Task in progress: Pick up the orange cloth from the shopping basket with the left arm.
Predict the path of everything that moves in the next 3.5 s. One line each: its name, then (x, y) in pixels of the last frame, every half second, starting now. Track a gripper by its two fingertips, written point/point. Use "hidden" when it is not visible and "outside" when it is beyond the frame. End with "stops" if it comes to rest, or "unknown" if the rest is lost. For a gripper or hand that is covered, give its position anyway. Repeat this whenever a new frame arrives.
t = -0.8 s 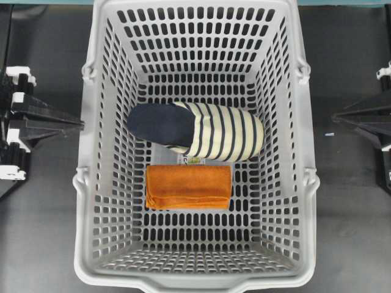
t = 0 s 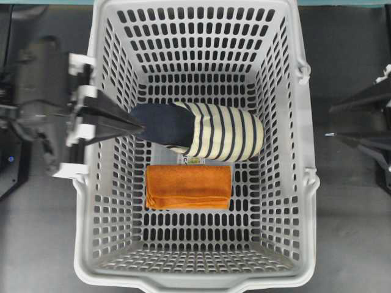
orange cloth: (188, 187) (188, 187) (188, 187) (188, 187) (186, 189) (195, 174) (194, 160) (194, 160)
left gripper: (144, 126)/(144, 130) (162, 141)/(160, 164) (180, 156)/(176, 198) (182, 165)/(181, 203) (181, 179)/(180, 189) (184, 160)/(183, 169) (182, 146)/(180, 155) (181, 146)/(180, 154)
right gripper: (329, 109)/(334, 136) (331, 107)/(337, 139) (332, 106)/(339, 143) stops

